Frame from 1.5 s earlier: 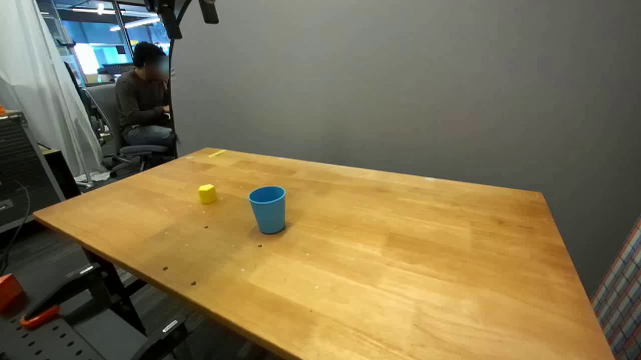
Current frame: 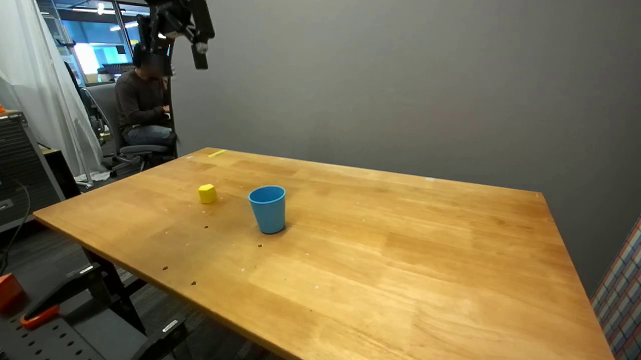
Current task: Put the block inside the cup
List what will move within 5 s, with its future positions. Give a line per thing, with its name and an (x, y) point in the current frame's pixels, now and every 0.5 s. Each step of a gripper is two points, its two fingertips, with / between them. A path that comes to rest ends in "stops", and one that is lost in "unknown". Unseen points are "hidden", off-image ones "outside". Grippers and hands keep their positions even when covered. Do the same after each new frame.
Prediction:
yellow block: (207, 194) (207, 194) (207, 194) (207, 194) (207, 194) (207, 194) (218, 189) (234, 178) (255, 161) hidden hidden
gripper: (202, 69)/(169, 76) (187, 128)/(159, 128) (192, 157)/(169, 155) (194, 173)/(173, 172) (204, 185)/(184, 184) (215, 191)/(198, 191) (217, 194)/(208, 193) (251, 167)/(243, 170) (265, 154)/(259, 159) (258, 178)/(253, 182) (261, 177)/(252, 183)

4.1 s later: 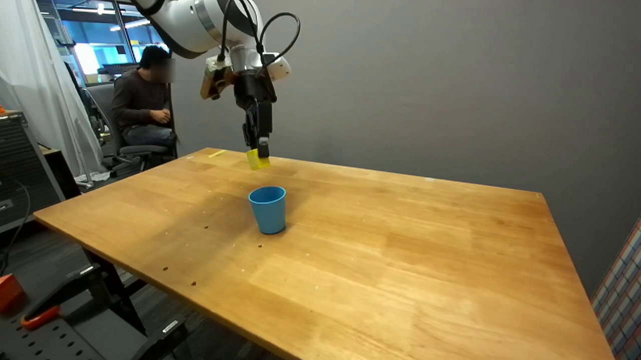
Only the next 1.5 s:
gripper: (265, 157)/(259, 162) (257, 180)/(252, 184) (262, 174)/(252, 180) (259, 116)/(245, 120)

